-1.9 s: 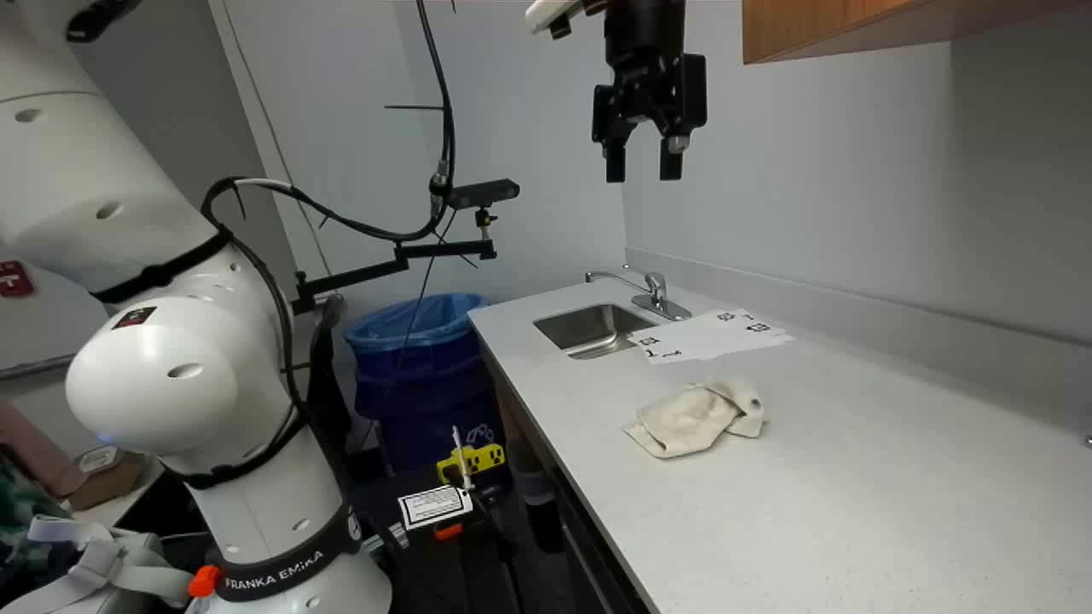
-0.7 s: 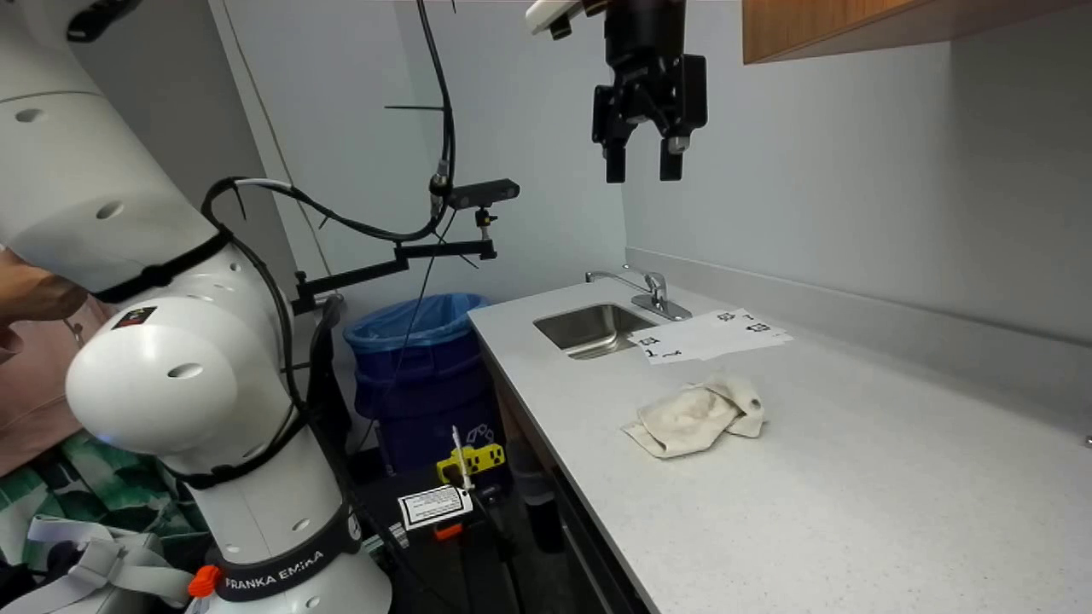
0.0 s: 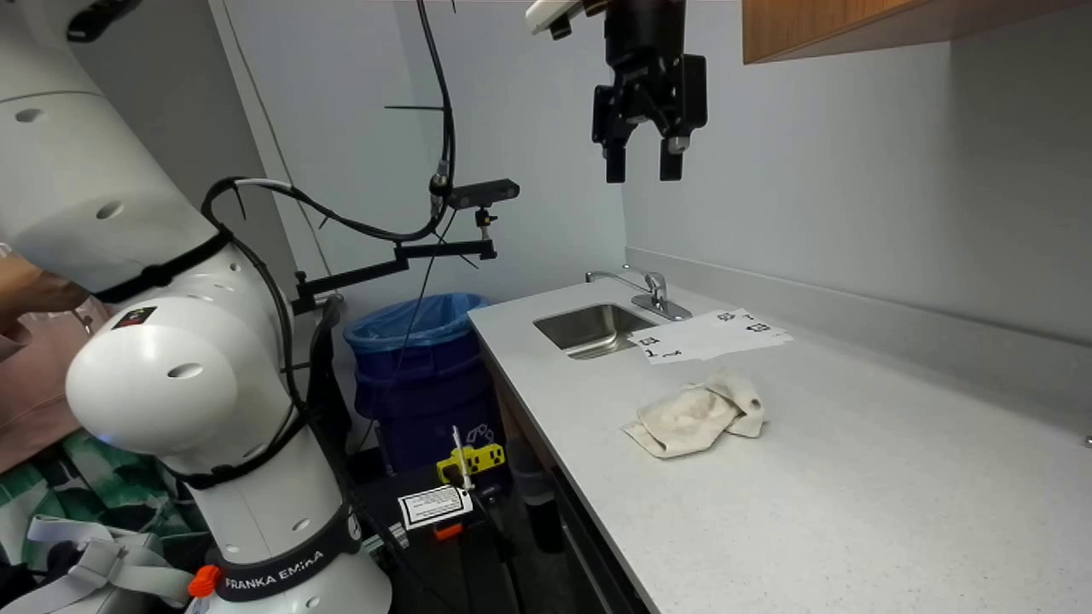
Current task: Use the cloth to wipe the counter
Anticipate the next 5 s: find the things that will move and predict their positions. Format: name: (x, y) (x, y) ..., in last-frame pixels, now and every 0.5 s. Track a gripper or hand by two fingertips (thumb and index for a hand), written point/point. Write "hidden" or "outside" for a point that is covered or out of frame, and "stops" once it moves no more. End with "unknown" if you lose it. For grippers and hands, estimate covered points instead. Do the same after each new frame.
operator's hand: (82, 281)/(99, 297) (84, 281)/(107, 296) (94, 300)/(123, 310) (113, 314)/(136, 331) outside outside outside (119, 302)/(143, 317) outside outside outside
gripper: (672, 179)/(621, 183) (672, 183)/(620, 187) (655, 231)/(606, 228) (659, 298)/(612, 286) (681, 334)/(633, 324) (716, 356)/(668, 347) (729, 361)/(682, 352) (728, 369)/(681, 358) (731, 375)/(685, 364) (746, 403)/(700, 389) (741, 421)/(703, 408)

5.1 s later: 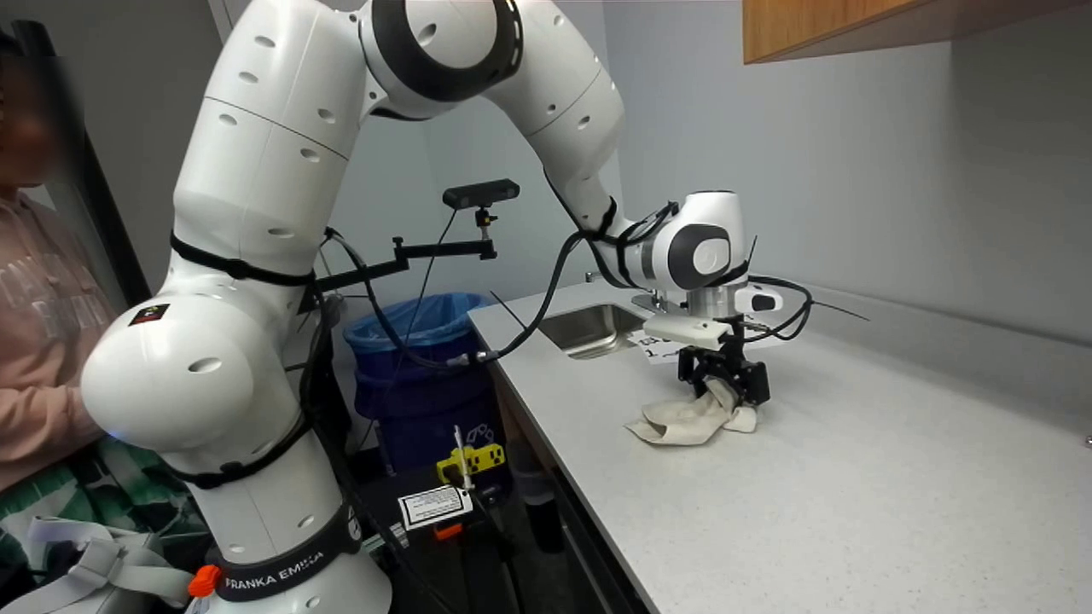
off-white cloth: (698, 413) (711, 416) (737, 417) (778, 419) (820, 424) (805, 436) (788, 421) (749, 407) (798, 435) (798, 435) (791, 430)
operator's hand: outside outside outside outside (171, 426)/(188, 443) outside outside outside (157, 442)/(171, 466) outside outside
gripper: (740, 421)/(706, 409) (744, 421)/(734, 417) (760, 418)/(753, 415) (824, 416)/(817, 414) (857, 416)/(850, 413) (847, 455)/(841, 451) (826, 441)/(820, 437) (775, 414)/(770, 410) (854, 459)/(847, 455) (874, 473)/(866, 469) (806, 422)/(799, 418)

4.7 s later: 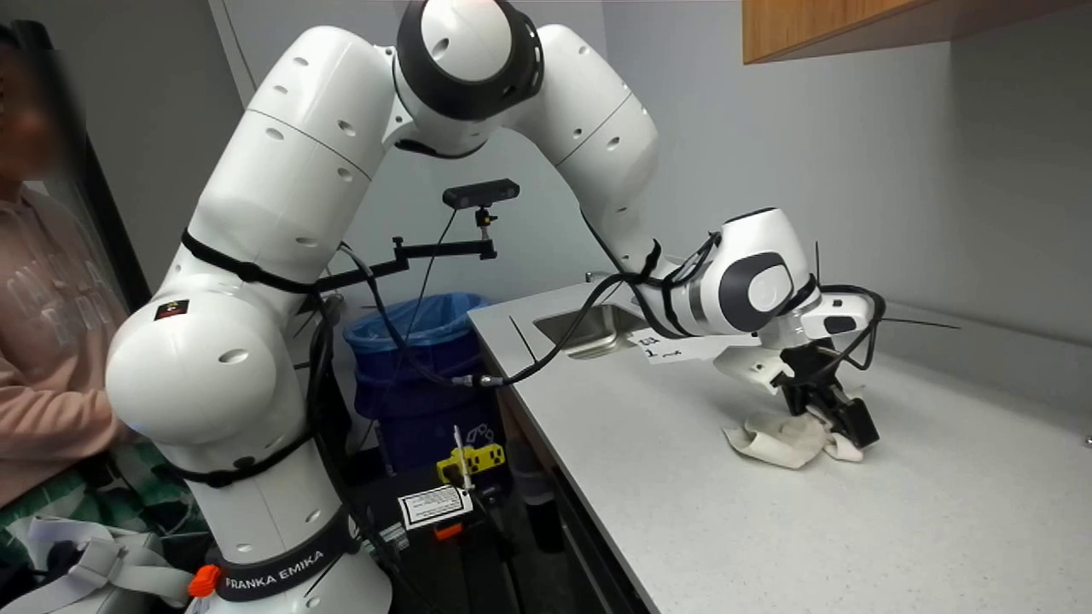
off-white cloth: (798, 435) (784, 425) (771, 420) (760, 421) (750, 423) (721, 402) (684, 374) (665, 359) (652, 348) (667, 379) (671, 384)
operator's hand: outside outside (147, 415)/(164, 435) (138, 385)/(156, 404) (129, 356)/(149, 373) (128, 317)/(151, 329) (131, 276)/(157, 281) (122, 265)/(151, 271) (109, 266)/(140, 276) (87, 253)/(120, 266) (35, 246)/(94, 244)
gripper: (843, 449)/(836, 446) (797, 416)/(790, 413) (842, 447)/(835, 443) (883, 490)/(875, 485) (821, 453)/(814, 449) (735, 404)/(729, 401) (708, 375)/(702, 373) (686, 356)/(680, 355) (678, 348)/(671, 346) (685, 345)/(655, 339) (683, 342)/(641, 334)

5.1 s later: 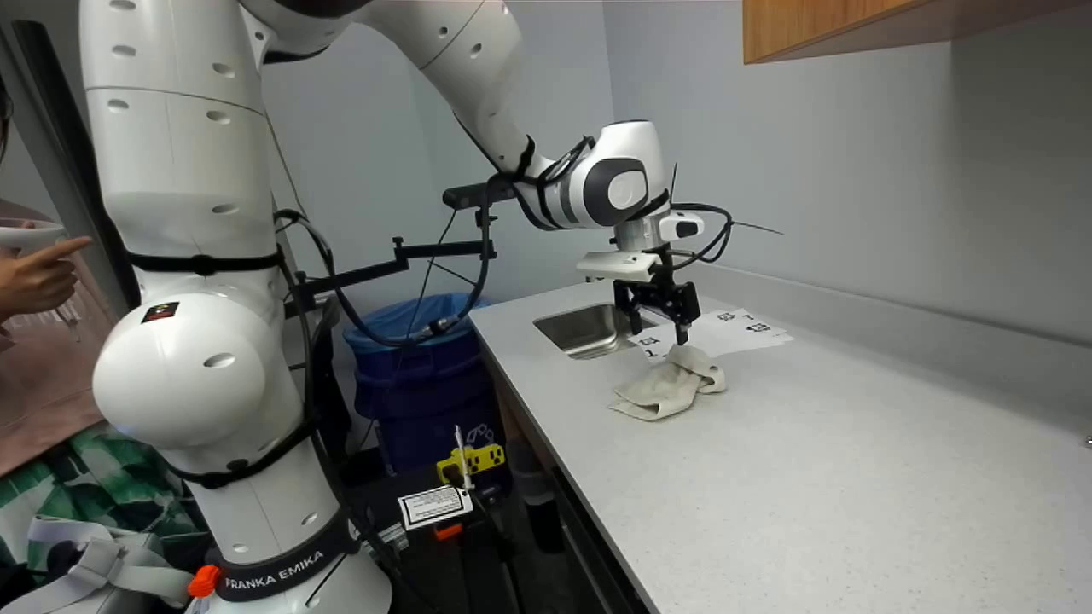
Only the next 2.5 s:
operator's hand: (27, 246)/(90, 241) (5, 252)/(26, 241) outside outside (31, 314)/(75, 336) outside
gripper: (682, 342)/(640, 334) (665, 340)/(626, 329) (659, 328)/(626, 315) stops

